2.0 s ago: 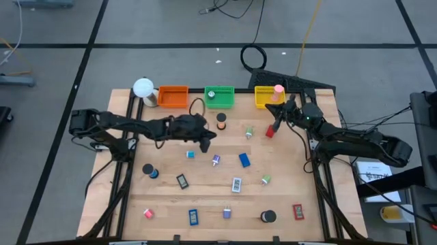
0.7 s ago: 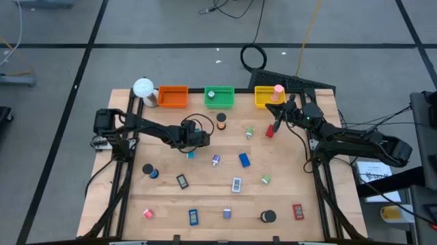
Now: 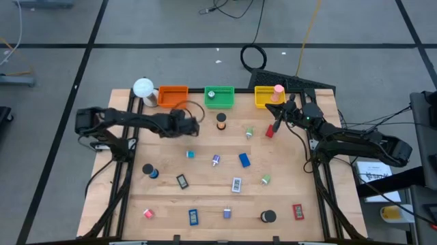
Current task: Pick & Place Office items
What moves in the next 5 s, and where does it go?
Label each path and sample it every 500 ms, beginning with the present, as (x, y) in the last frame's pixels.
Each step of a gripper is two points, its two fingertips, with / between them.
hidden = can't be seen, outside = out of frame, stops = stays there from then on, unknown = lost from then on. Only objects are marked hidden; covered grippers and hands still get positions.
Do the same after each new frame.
robot's left gripper: (181, 125)/(188, 126) (176, 100)/(182, 100) (176, 96)/(182, 96) (177, 95)/(183, 95) (179, 97)/(184, 96) (177, 95)/(185, 94) (184, 93)/(190, 95) (207, 110)/(208, 110) (213, 124)/(213, 124) (214, 126)/(215, 126) (213, 134)/(213, 135)

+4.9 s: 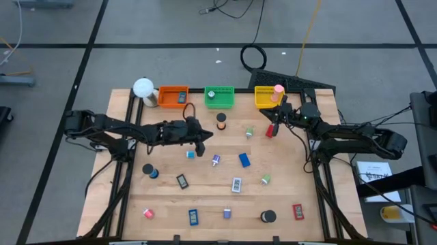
robot's left gripper: (213, 133)/(214, 134) (206, 139)/(208, 144) (197, 144)/(202, 154) (188, 146)/(193, 156) (189, 148)/(193, 159) (192, 153)/(194, 159) (185, 151)/(188, 156) (179, 152)/(182, 157) (179, 154)/(181, 159) (181, 153)/(184, 160) (183, 146)/(186, 155)

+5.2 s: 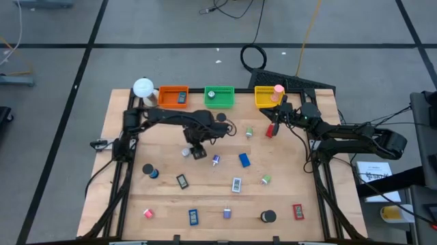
robot's left gripper: (186, 142)/(189, 151) (188, 144)/(191, 148) (192, 151)/(193, 152) (183, 146)/(190, 153) (181, 147)/(189, 154) (182, 150)/(186, 154) (183, 149)/(186, 152) (184, 150)/(184, 150) (193, 123)/(193, 123) (207, 92)/(207, 92) (211, 93)/(211, 93)
robot's right gripper: (260, 108)/(260, 108) (260, 109)/(260, 109) (255, 126)/(255, 126) (249, 131)/(249, 131) stops

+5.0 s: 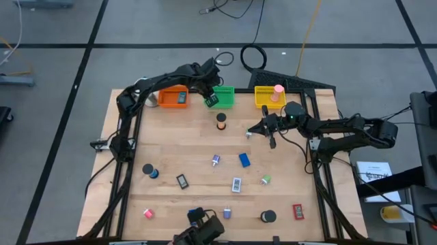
robot's left gripper: (211, 93)/(211, 93) (211, 96)/(211, 96) (209, 96)/(210, 97) (207, 92)/(209, 96) (220, 102)/(220, 102) (220, 105)/(220, 105) (219, 105)/(219, 105) (220, 104)/(220, 104) (221, 101)/(221, 101) (210, 103)/(210, 104) (206, 113)/(206, 114)

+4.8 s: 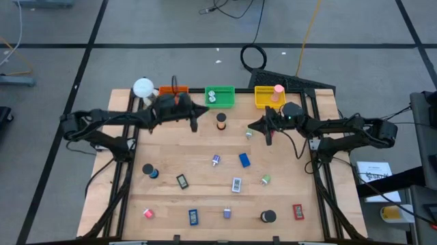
red eraser: (270, 131) hidden hidden (270, 131) (272, 129) (273, 127) (264, 127) (255, 128) (240, 131) (220, 139) (216, 143)
robot's left gripper: (210, 108)/(210, 109) (203, 117)/(203, 117) stops
robot's right gripper: (248, 125)/(248, 125) (258, 128)/(258, 128) (271, 130)/(273, 130) (265, 135)/(275, 135) (272, 134)/(281, 134) (272, 129)/(283, 130) (271, 127)/(281, 128) (271, 128)/(277, 128) (238, 135)/(243, 131) (219, 144)/(221, 139) (214, 147)/(216, 139)

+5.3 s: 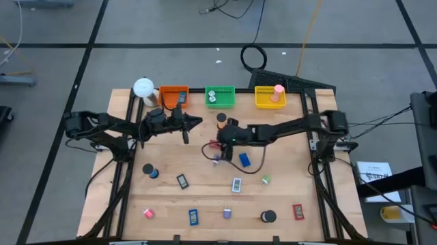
robot's left gripper: (203, 119)/(203, 120) (203, 119)/(203, 120) (209, 124)/(209, 125) (211, 139)/(212, 142) (217, 137)/(219, 149) (218, 140)/(218, 150) (207, 141)/(209, 146) (180, 137)/(186, 139) (175, 136)/(185, 139) (175, 130)/(181, 133) (172, 98)/(178, 98)
robot's right gripper: (216, 143)/(218, 135) (240, 130)/(240, 129) (258, 116)/(258, 116) stops

